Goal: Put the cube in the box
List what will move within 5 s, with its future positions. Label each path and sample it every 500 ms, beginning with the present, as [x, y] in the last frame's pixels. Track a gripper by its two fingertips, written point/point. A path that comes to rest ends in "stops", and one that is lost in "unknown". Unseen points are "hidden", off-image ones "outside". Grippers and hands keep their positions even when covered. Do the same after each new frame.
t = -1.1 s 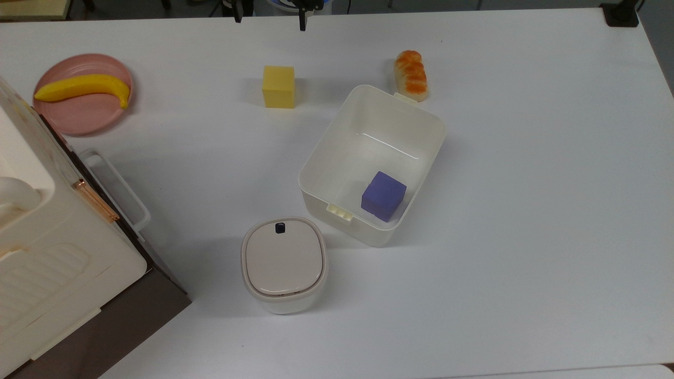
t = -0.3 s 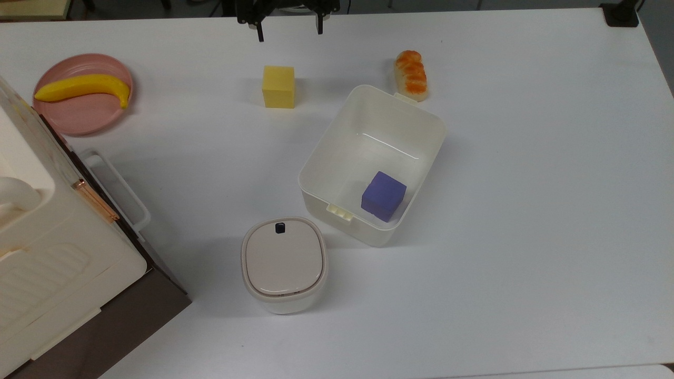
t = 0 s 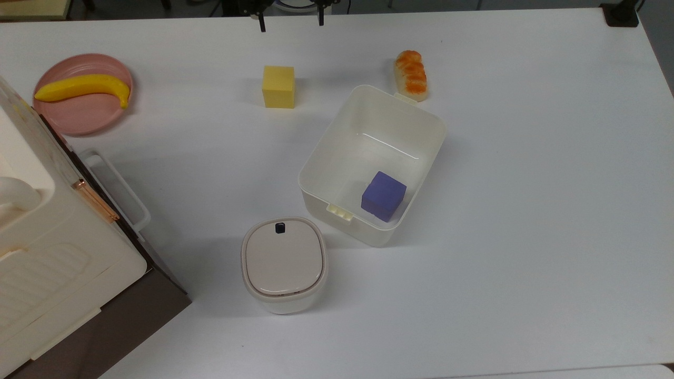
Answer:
yellow cube: [279, 87] [279, 87] [279, 87] [279, 87] [279, 87] [279, 87] [279, 87] [279, 88] [276, 94] [270, 96] [295, 98]
gripper: [265, 27]/[318, 22] [255, 25]/[307, 26] [255, 46]/[303, 48] [259, 58]/[304, 60] [262, 79]/[305, 80] [261, 81]/[304, 82] [260, 82]/[303, 83] [263, 88]/[295, 88] [264, 93]/[290, 93] [249, 96]/[278, 97] [274, 94]/[307, 93]

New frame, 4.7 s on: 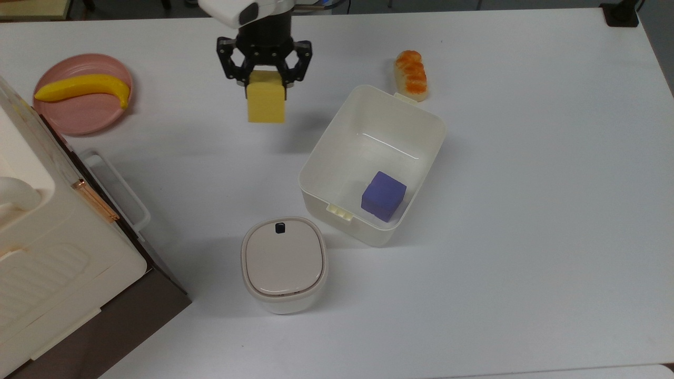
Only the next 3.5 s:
yellow cube: [266, 96] [320, 103] [341, 140] [365, 152] [373, 150] stops
gripper: [248, 94]/[280, 95] [305, 100]/[337, 97] [344, 127]/[376, 121] [334, 122]/[385, 118] [268, 49]/[324, 59] [231, 23]/[288, 36] [222, 20]/[279, 30] [222, 20]/[280, 29]

